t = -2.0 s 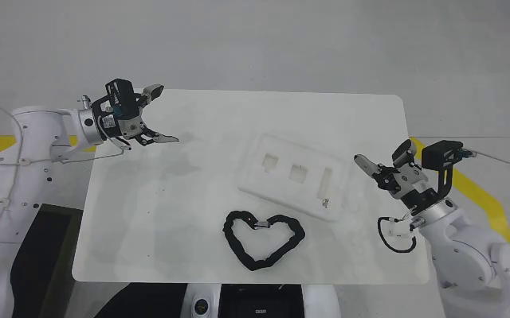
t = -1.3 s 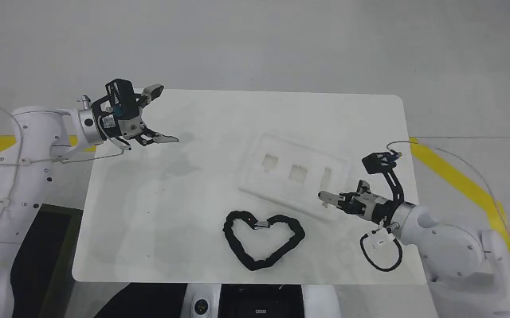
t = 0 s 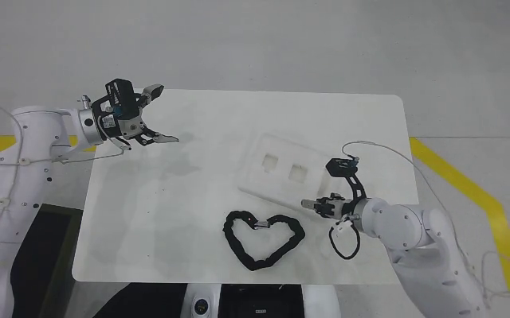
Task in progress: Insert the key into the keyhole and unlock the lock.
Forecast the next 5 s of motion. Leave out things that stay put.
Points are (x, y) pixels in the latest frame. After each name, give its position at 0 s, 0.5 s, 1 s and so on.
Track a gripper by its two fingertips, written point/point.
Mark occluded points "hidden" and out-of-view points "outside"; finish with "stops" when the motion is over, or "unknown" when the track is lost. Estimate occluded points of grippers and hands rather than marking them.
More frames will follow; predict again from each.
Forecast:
small silver key: hidden hidden hidden (328, 198) (342, 186) (345, 177) (341, 177) (337, 178) (336, 180) stops
white foam tray: (296, 176) (294, 175) (293, 174) (295, 172) (299, 165) (298, 161) (295, 162) (292, 163) stops
robot's left gripper: (162, 87)/(178, 143) (162, 87)/(178, 143) (162, 87)/(178, 143) (162, 87)/(178, 143) (162, 87)/(178, 143) (162, 87)/(178, 143) (167, 95)/(180, 150) (225, 121)/(222, 175) (257, 121)/(255, 170) (272, 123)/(268, 170) (273, 118)/(270, 165)
robot's right gripper: (299, 203)/(328, 202) (312, 203)/(326, 203) (319, 204)/(321, 204) (324, 198)/(325, 198) (346, 183)/(347, 183) (339, 178)/(340, 178) (332, 176)/(332, 176) (333, 177)/(334, 177) (332, 179)/(332, 179) (333, 181)/(334, 181) (334, 183)/(335, 184)

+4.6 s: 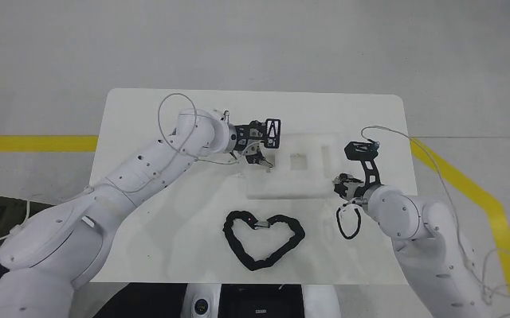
small silver key: (337, 182) (337, 183) (338, 184) (339, 181) (343, 178) (357, 179) (361, 182) (357, 182) stops
robot's left gripper: (273, 122)/(270, 169) (273, 118)/(270, 165) (283, 127)/(278, 174) (284, 125)/(279, 171) (287, 118)/(283, 166) (283, 141)/(273, 191) (285, 182)/(268, 233) (280, 188)/(261, 240) (278, 190)/(261, 243) (264, 204)/(248, 255) (263, 204)/(247, 251)
robot's right gripper: (333, 182)/(334, 182) (334, 183)/(335, 184) (334, 183)/(335, 184) (334, 183)/(335, 183) (338, 178)/(339, 178) (358, 180)/(358, 180) (364, 181)/(364, 182) (357, 182)/(358, 182) stops

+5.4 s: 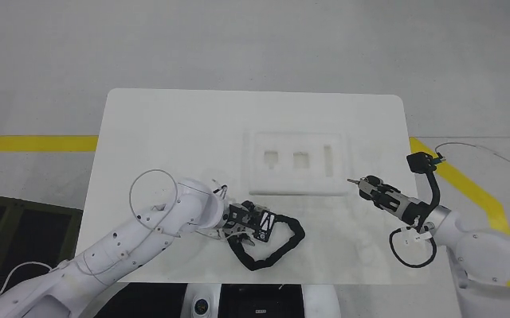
small silver key: (356, 182) (356, 182) (356, 182) (356, 182) (354, 182) (337, 187) (316, 193) (304, 197) (289, 199) (283, 196) (281, 194)
black chain lock: (264, 238) (264, 238) (264, 238) (264, 237) (263, 234) (262, 228) (263, 222) stops
robot's left gripper: (265, 206)/(250, 247) (264, 212)/(256, 236) (261, 219)/(260, 224) (265, 214)/(264, 219) (263, 205)/(263, 211) (262, 195)/(263, 200) (267, 188)/(268, 193) (267, 185)/(268, 191) (265, 188)/(266, 193) stops
robot's right gripper: (357, 182)/(358, 182) (357, 182)/(358, 182) (357, 182)/(358, 182) (357, 182)/(358, 182) (356, 182)/(357, 182) (337, 186)/(337, 186) (311, 200)/(311, 200) (305, 199)/(305, 198) (290, 201)/(291, 201) (284, 197)/(284, 197) (281, 195)/(281, 195)

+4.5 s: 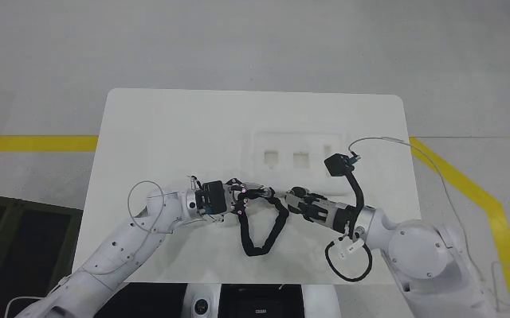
robot's right gripper: (284, 197)/(284, 197) (281, 195)/(281, 195) (278, 194)/(279, 194) (278, 192)/(278, 192) (277, 192)/(278, 192) (279, 188)/(280, 188) (278, 187)/(278, 187) (272, 189)/(273, 189) (268, 186)/(273, 187) (275, 179)/(285, 181) (307, 177)/(307, 177)

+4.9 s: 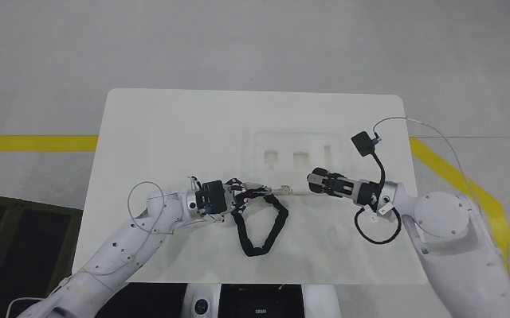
robot's right gripper: (305, 176)/(307, 177) (297, 181)/(297, 181) (290, 186)/(290, 186) (284, 184)/(285, 184) (291, 183)/(291, 183) (286, 186)/(286, 186) (283, 186)/(283, 186) (293, 177)/(294, 177) (295, 186)/(295, 186) (291, 198)/(305, 171) (291, 209)/(306, 162)

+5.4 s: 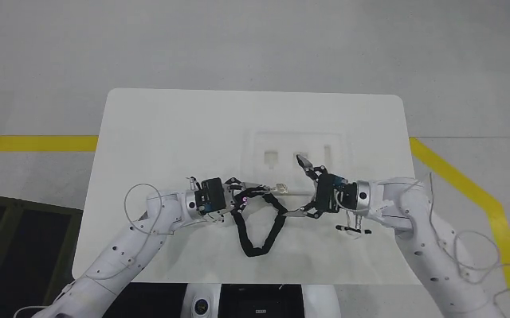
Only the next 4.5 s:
small silver key: (279, 188) (279, 189) (280, 190) (281, 191) (282, 192) (280, 193) (279, 195) (274, 192) (263, 187) (224, 174)
black chain lock: (260, 219) (260, 220) (260, 221) (261, 222) (261, 223) (262, 224) (263, 224) (261, 223) (257, 222) (244, 217)
robot's left gripper: (263, 187)/(264, 192) (263, 187)/(265, 192) (263, 189)/(264, 194) (265, 191)/(266, 197) (267, 190)/(268, 196) (268, 192)/(268, 198) (269, 192)/(270, 198) (264, 194)/(265, 200) (250, 188)/(252, 194) (212, 180)/(214, 184)
robot's right gripper: (284, 219)/(292, 160) (280, 215)/(290, 157) (293, 206)/(296, 155) (295, 211)/(291, 166) (287, 206)/(283, 183) (282, 194)/(281, 191) (279, 198)/(279, 197) (272, 194)/(272, 193) (274, 213)/(282, 164) (283, 215)/(301, 159)

